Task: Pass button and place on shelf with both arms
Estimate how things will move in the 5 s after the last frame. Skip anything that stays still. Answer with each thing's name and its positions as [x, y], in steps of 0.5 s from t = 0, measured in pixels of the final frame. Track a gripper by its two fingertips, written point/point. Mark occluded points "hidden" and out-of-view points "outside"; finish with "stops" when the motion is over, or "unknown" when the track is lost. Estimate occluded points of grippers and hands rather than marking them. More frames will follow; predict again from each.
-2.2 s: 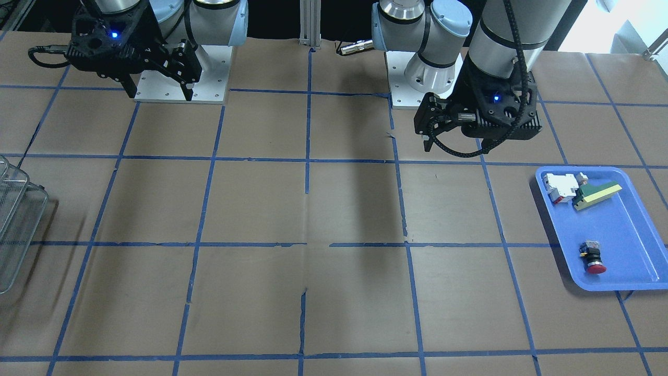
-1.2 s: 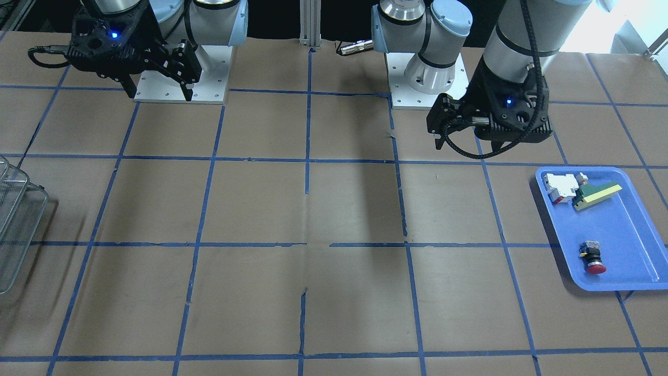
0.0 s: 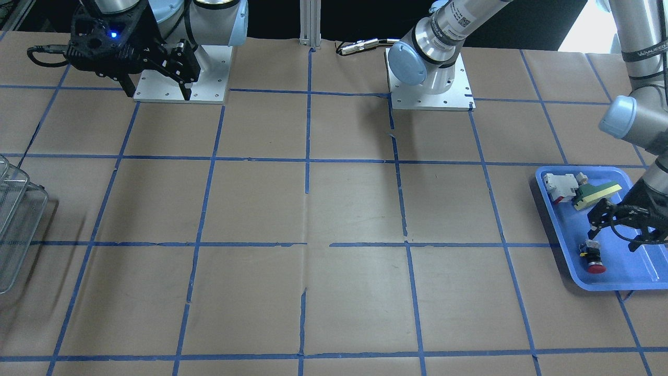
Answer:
red-capped push button: [593, 257] [594, 257] [594, 257] [595, 257] [567, 234] [535, 209] [441, 166] [346, 123] [302, 104] stops
robot's left gripper: [629, 250]/[591, 238] [603, 248]/[570, 237] [597, 248]/[570, 239] [595, 248]/[578, 242] [602, 237]/[585, 232] [525, 196]/[509, 185] [397, 150]/[388, 136] [341, 124]/[336, 109] [319, 110]/[318, 97] [317, 113]/[318, 100] [320, 115]/[321, 102]
robot's right gripper: [186, 99]/[134, 95] [188, 99]/[136, 95] [186, 102]/[135, 98] [176, 104]/[125, 97] [186, 108]/[145, 95] [189, 101]/[173, 82] [200, 115]/[200, 85] [202, 148]/[208, 110] [214, 161]/[219, 119] [245, 148]/[243, 107] [271, 134]/[264, 96]

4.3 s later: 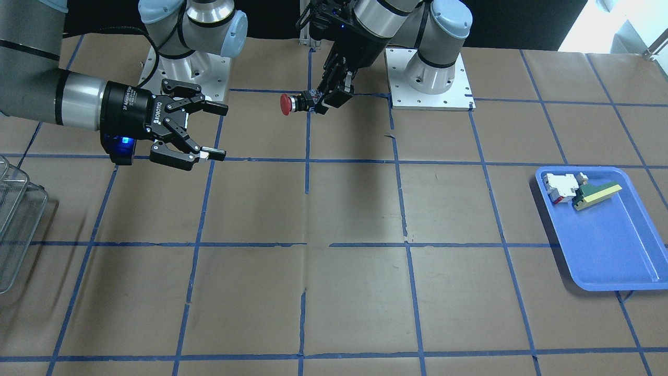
robot's right gripper: [226, 155]/[229, 113] [257, 142]/[253, 102] [279, 125]/[271, 87] [283, 117]/[274, 81] [282, 121]/[275, 85] [284, 123]/[277, 87] [285, 126]/[278, 90] [295, 130]/[286, 93] [295, 127]/[286, 91] [297, 122]/[289, 93] [297, 114]/[293, 97]

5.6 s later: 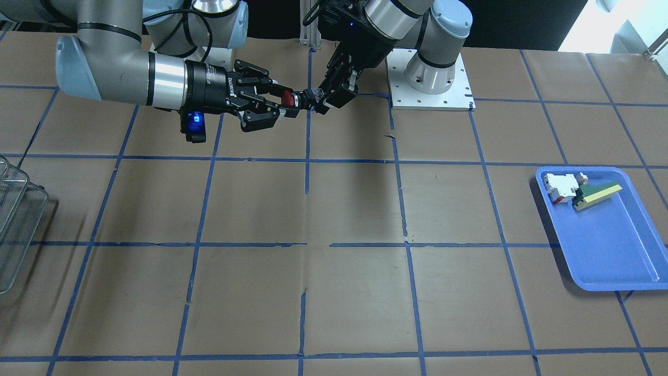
red-capped push button: [301, 100] [301, 99] [234, 113] [159, 128] [29, 136] hidden hidden hidden hidden hidden hidden
robot's left gripper: [318, 112]/[318, 98] [322, 117]/[322, 86] [366, 137]/[353, 103] [463, 166]/[428, 133] [523, 177]/[473, 157] [518, 187]/[460, 174] [486, 154]/[428, 148] [517, 133]/[464, 130] [509, 131]/[459, 129] stops
robot's right gripper: [297, 113]/[293, 96] [296, 113]/[292, 97] [268, 122]/[264, 106] [156, 132]/[146, 122] outside outside outside outside outside outside outside

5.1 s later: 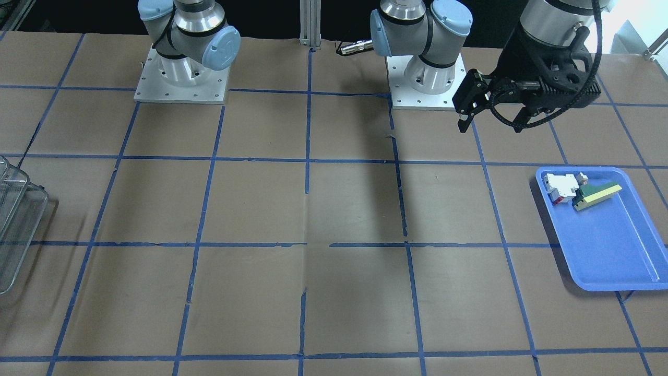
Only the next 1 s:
robot's right gripper: outside [74, 96]/[16, 87] [154, 86]/[101, 84]

